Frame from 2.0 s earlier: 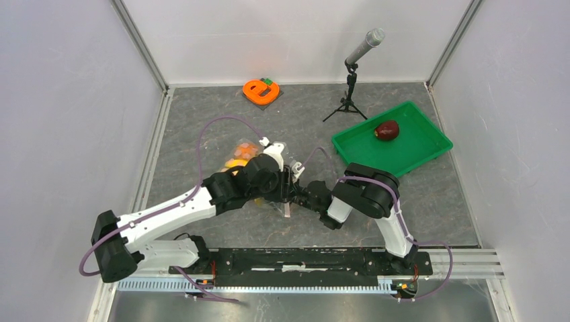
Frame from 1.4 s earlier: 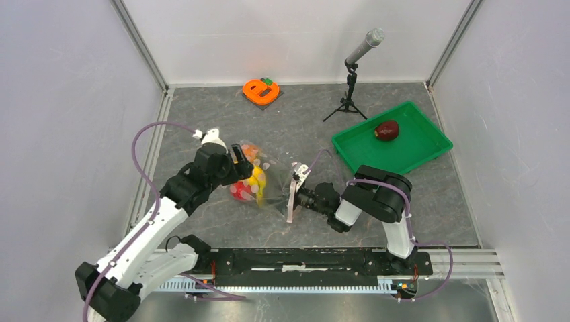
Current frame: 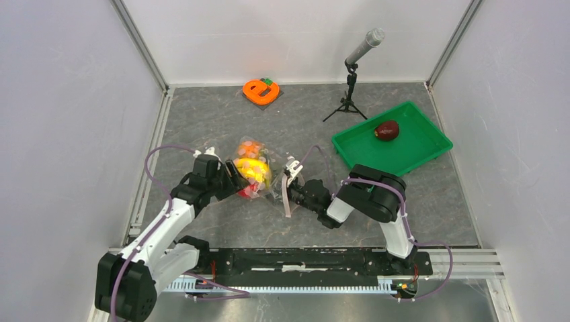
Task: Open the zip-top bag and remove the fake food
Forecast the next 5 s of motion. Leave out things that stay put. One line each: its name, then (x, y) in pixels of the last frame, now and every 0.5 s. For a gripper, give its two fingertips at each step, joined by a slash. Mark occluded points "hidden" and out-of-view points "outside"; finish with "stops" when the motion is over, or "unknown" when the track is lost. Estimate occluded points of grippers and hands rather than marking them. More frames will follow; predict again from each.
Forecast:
clear dotted zip-top bag: (264, 174) (264, 176) (265, 178) (262, 177) (261, 176) (263, 176) (266, 178) (268, 181) (268, 182) (270, 183) (273, 183)
yellow banana bunch: (253, 170) (254, 173) (255, 176) (253, 173) (255, 171) (261, 172) (267, 175) (271, 179) (273, 181) (282, 181) (292, 181)
bright red apple: (248, 188) (249, 190) (250, 192) (251, 193) (254, 192) (263, 192) (274, 194) (280, 197) (282, 199) (287, 201) (293, 200)
toy pineapple: (254, 153) (254, 155) (255, 157) (254, 156) (253, 156) (255, 156) (258, 160) (260, 162) stops
robot's left gripper: (235, 190)/(248, 183) (230, 190)/(244, 183) (233, 191)/(246, 184) (238, 192)/(249, 186) (237, 193)/(249, 186) (229, 194)/(242, 185) (225, 191)/(239, 181) (228, 182)/(245, 173) (234, 179)/(240, 177) (231, 180)/(231, 180) (228, 181)/(228, 181)
robot's right gripper: (262, 190)/(269, 183) (281, 189)/(285, 185) (271, 195)/(279, 184) (260, 194)/(270, 181) (266, 191)/(271, 186) (280, 186)/(285, 182) (291, 183)/(295, 180) (294, 186)/(297, 183) (293, 187)/(296, 185) (303, 188)/(306, 185) (314, 186)/(317, 183)

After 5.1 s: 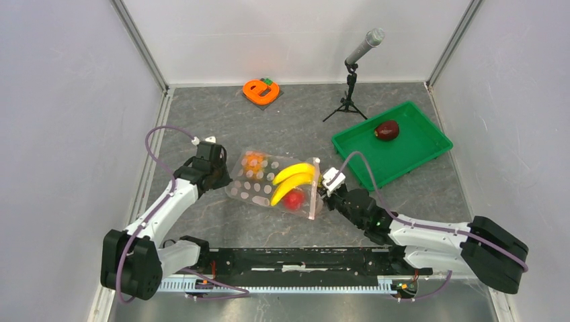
clear dotted zip-top bag: (273, 182) (272, 177) (267, 180) (252, 174) (249, 175) (246, 175) (244, 175) (241, 174) (237, 176) (233, 180) (231, 183)
yellow banana bunch: (293, 181) (311, 174) (296, 180) (281, 166) (275, 163) (269, 160) (268, 155) (274, 145) (312, 126) (369, 114) (406, 119)
bright red apple: (294, 199) (302, 191) (292, 194) (283, 183) (279, 179) (275, 176) (270, 174) (265, 172) (256, 179) (249, 187) (248, 190)
toy pineapple: (257, 164) (252, 163) (247, 165) (240, 165) hidden hidden hidden (223, 174) hidden hidden hidden
robot's left gripper: (227, 180)/(227, 180) (222, 179)/(222, 179) (214, 179)/(221, 176) (211, 175)/(234, 167) (220, 148)/(243, 143) (256, 150)/(280, 151) (251, 147)/(265, 147) (244, 146)/(244, 146) (239, 155)/(239, 155) (239, 165)/(239, 165) (241, 167)/(241, 167)
robot's right gripper: (316, 186)/(319, 183) (331, 183)/(334, 181) (314, 189)/(317, 186) (302, 175)/(305, 172) (303, 165)/(306, 162) (292, 160)/(295, 157) (288, 161)/(291, 158) (292, 153)/(295, 149) (329, 139)/(333, 137) (397, 134)/(401, 134) (419, 144)/(422, 146)

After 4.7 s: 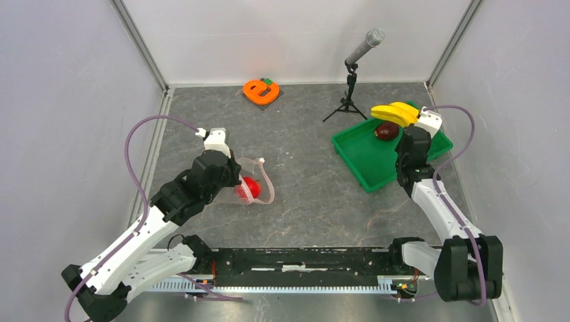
yellow banana bunch: (395, 114) (411, 122) (410, 128) (408, 131) stops
bright red apple: (248, 189) (248, 192) (248, 193) (248, 194) (249, 195) (249, 196) (250, 198) (249, 201) (244, 204) stops
dark maroon fruit: (387, 131) (384, 132) (375, 135) stops
robot's left gripper: (239, 166)/(239, 166) (242, 170)/(242, 170) (243, 172)/(243, 172) (246, 173)/(246, 173) (248, 175)/(248, 175) (249, 176)/(249, 176) (252, 179)/(252, 179) (254, 181)/(254, 181) (258, 184)/(258, 184) stops
robot's right gripper: (410, 139)/(413, 141) (420, 146)/(423, 148) (413, 137)/(428, 145) (386, 132)/(403, 137) (326, 154)/(339, 146) (279, 199)/(284, 181) (259, 204)/(260, 187) (253, 211)/(251, 191) (251, 213)/(249, 191) (247, 215)/(247, 190) (246, 210)/(247, 192)

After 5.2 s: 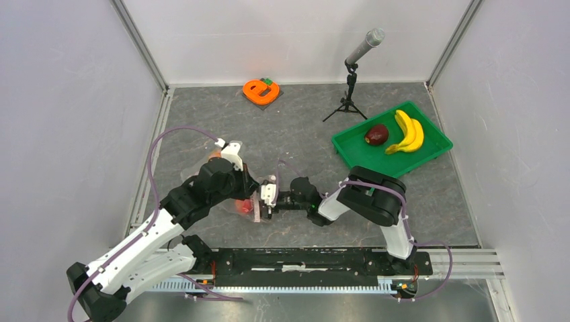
clear dotted zip-top bag: (224, 186) (226, 185) (226, 185) (226, 184) (226, 184) (226, 184) (226, 184) (227, 184) (236, 186) (246, 188) (250, 187)
bright red apple: (245, 204) (272, 190) (298, 174) (324, 158) (371, 135) hidden (390, 144) hidden hidden (395, 143) (395, 143)
robot's left gripper: (258, 184)/(258, 184) (251, 183)/(251, 183) (251, 183)/(251, 183) (252, 185)/(252, 185) (252, 185)/(252, 185) (252, 185)/(252, 185) (253, 186)/(253, 186) (254, 186)/(254, 186) (261, 186)/(261, 186) (270, 183)/(270, 183) (275, 184)/(275, 184)
robot's right gripper: (249, 211)/(250, 192) (261, 210)/(263, 191) (276, 201)/(281, 181) (321, 165)/(334, 152) (374, 135)/(393, 132) (385, 120)/(409, 120) (384, 120)/(410, 120) (356, 139)/(376, 135) (298, 175)/(313, 160) (270, 200)/(278, 182) (262, 199)/(270, 183)

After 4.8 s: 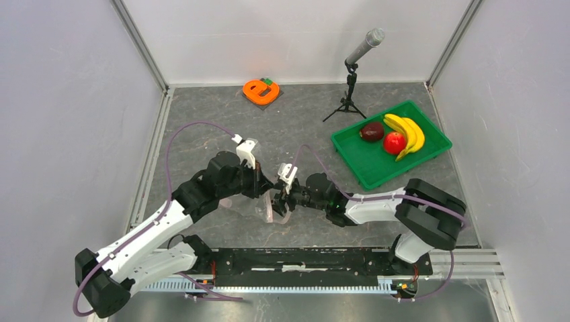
clear dotted zip-top bag: (249, 188) (251, 184) (251, 183) (249, 183) (247, 197) (247, 206) (247, 204) (249, 203) (250, 202) (250, 202) (247, 197)
toy pineapple: hidden hidden hidden (227, 167) (228, 191) (233, 208) (243, 210) (257, 208) (269, 197) (280, 187) (289, 175)
robot's left gripper: (273, 185)/(273, 185) (275, 182)/(275, 182) (275, 178)/(275, 178) (273, 181)/(273, 181) (280, 181)/(280, 181) (281, 185)/(281, 185) (274, 185)/(274, 185) (266, 183)/(266, 183) (265, 184)/(265, 184) (266, 184)/(266, 184) (257, 182)/(257, 182)
robot's right gripper: (265, 203)/(272, 187) (256, 195)/(265, 181) (253, 193)/(262, 182) (254, 189)/(263, 182) (244, 183)/(251, 178) (245, 182)/(245, 182) (258, 184)/(258, 184) (278, 186)/(278, 186) (283, 175)/(283, 175) (287, 167)/(287, 167) (294, 159)/(294, 159)

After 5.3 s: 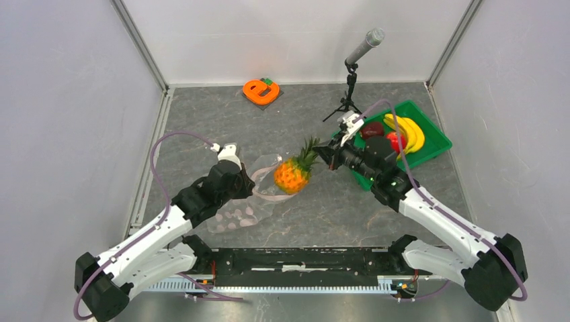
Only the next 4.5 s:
clear dotted zip-top bag: (247, 196) (253, 191) (269, 182) (268, 180) (251, 184) (236, 188) (223, 189) (225, 187) (227, 185) (230, 183)
toy pineapple: (296, 170) (305, 156) (297, 147) (294, 144) (320, 139) (363, 147) (367, 158) (368, 157) stops
robot's left gripper: (253, 183)/(253, 183) (251, 184)/(251, 184) (272, 168)/(272, 168) (278, 167)/(278, 167) (260, 169)/(260, 169) (241, 169)/(241, 169) (228, 168)/(228, 168) (229, 169)/(229, 169) (241, 164)/(241, 164) (222, 157)/(248, 159)
robot's right gripper: (314, 146)/(314, 146) (329, 128)/(329, 128) (314, 120)/(314, 120) (310, 118)/(310, 118) (338, 110)/(338, 110) (379, 128)/(379, 128) (393, 149)/(394, 149) (395, 141)/(419, 151) (426, 120)/(460, 130) (441, 141)/(477, 153)

